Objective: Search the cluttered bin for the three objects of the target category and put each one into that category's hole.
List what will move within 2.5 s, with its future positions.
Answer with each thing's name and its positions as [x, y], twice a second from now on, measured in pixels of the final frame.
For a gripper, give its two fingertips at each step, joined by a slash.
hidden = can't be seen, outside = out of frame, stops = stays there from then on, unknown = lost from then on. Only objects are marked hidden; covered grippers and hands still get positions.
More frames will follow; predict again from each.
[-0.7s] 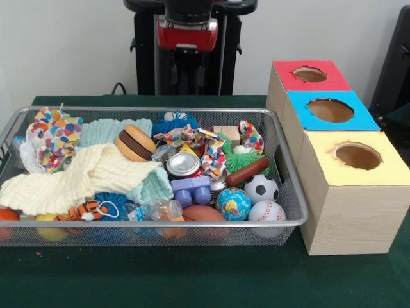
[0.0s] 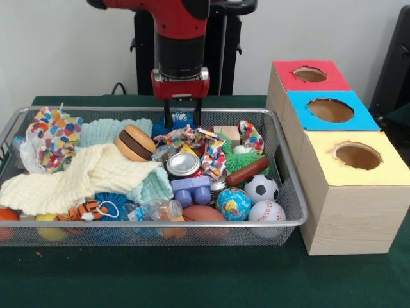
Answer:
gripper: [190, 119]/[170, 120] [194, 145]/[174, 147] [195, 150]/[176, 153] stops

